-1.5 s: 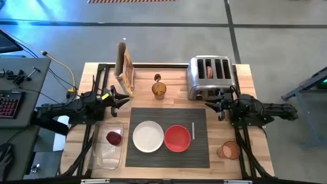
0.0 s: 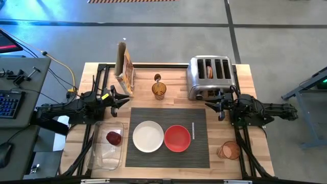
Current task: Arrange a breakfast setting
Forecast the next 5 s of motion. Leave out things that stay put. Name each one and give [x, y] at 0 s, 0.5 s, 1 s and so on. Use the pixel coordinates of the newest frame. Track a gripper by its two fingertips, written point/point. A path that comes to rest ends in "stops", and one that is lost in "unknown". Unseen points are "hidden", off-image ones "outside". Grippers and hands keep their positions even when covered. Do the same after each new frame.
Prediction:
robot's left gripper: [129, 97]/[130, 100] [129, 97]/[130, 100] [129, 97]/[130, 100] [130, 99]/[130, 101] [129, 103]/[128, 105] [129, 103]/[128, 105] [129, 103]/[128, 104] [129, 103]/[128, 104] [129, 103]/[128, 104] [129, 104]/[129, 105] [122, 101]/[121, 103]

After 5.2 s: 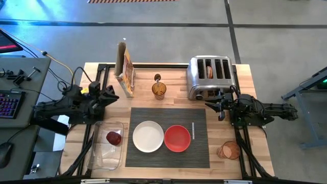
robot's left gripper: [120, 98]/[118, 99] [127, 90]/[127, 91] [143, 82]/[143, 83] [157, 76]/[157, 78] [161, 76]/[161, 77] [160, 71]/[161, 73] [161, 72]/[161, 73] [160, 71]/[161, 74] [158, 70]/[160, 76] [158, 72]/[160, 77] [157, 74]/[159, 79]

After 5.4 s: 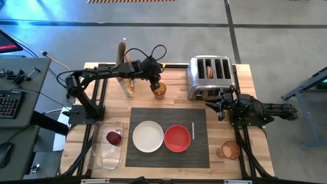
metal spoon with wooden handle: [158, 84] [158, 84] [158, 84] [158, 84] [158, 85] [158, 84] [158, 83] [158, 81] [159, 80] [162, 86] [166, 91]
robot's left gripper: [157, 74]/[159, 79] [158, 76]/[159, 77] [158, 77]/[158, 77] [158, 78]/[158, 78] [158, 78]/[158, 78] [157, 76]/[157, 76] [155, 74]/[155, 74] [151, 70]/[151, 70] [153, 70]/[153, 70] [156, 74]/[156, 74] [157, 80]/[157, 80]

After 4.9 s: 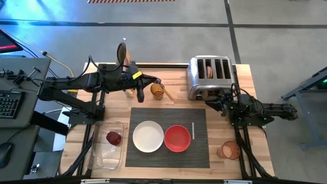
metal spoon with wooden handle: [165, 90] [168, 95] [171, 100] [174, 104] [175, 106] [176, 108] [176, 109] [179, 106] [181, 104] [182, 104] [183, 105]
robot's left gripper: [157, 78]/[157, 78] [160, 84]/[160, 84] [165, 88]/[165, 88] [169, 92]/[169, 92] [170, 93]/[170, 93] [170, 95]/[170, 95] [170, 96]/[170, 96] [171, 93]/[171, 93] [172, 90]/[172, 90] [175, 90]/[175, 90] [176, 93]/[176, 93]
robot's right gripper: [205, 103]/[205, 101] [210, 96]/[209, 95] [221, 88]/[218, 85] [211, 86]/[210, 81] [190, 94]/[191, 90] [179, 101]/[179, 97] [178, 100]/[177, 95] [178, 104]/[177, 99] stops

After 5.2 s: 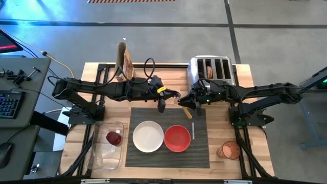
metal spoon with wooden handle: [183, 106] [183, 106] [183, 105] [182, 105] [187, 106] [193, 106] [200, 107] [202, 114] [198, 122] [196, 126] [199, 123]
robot's left gripper: [176, 93]/[176, 93] [176, 93]/[176, 93] [176, 91]/[176, 91] [176, 90]/[177, 92] [176, 89]/[177, 92] [174, 86]/[175, 89] stops
robot's right gripper: [178, 103]/[178, 102] [178, 102]/[178, 102] [178, 101]/[178, 101] [178, 100]/[178, 100] [179, 100]/[179, 100] [187, 99]/[187, 99] [197, 105]/[197, 105] [198, 112]/[198, 112] [195, 119]/[195, 119] [193, 124]/[193, 124] [194, 124]/[194, 124]

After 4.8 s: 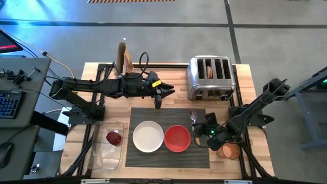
metal spoon with wooden handle: [196, 127] [204, 117] [211, 108] [220, 99] [225, 100] [224, 104] [218, 107] [210, 113] [206, 114] [201, 119] [199, 121]
robot's right gripper: [193, 125]/[193, 125] [201, 115]/[201, 115] [208, 107]/[208, 107] [214, 98]/[214, 98] [226, 98]/[226, 98] [224, 99]/[224, 99] [216, 106]/[216, 106] [208, 111]/[208, 111] [204, 112]/[204, 112] [198, 116]/[198, 116] [196, 120]/[196, 120]

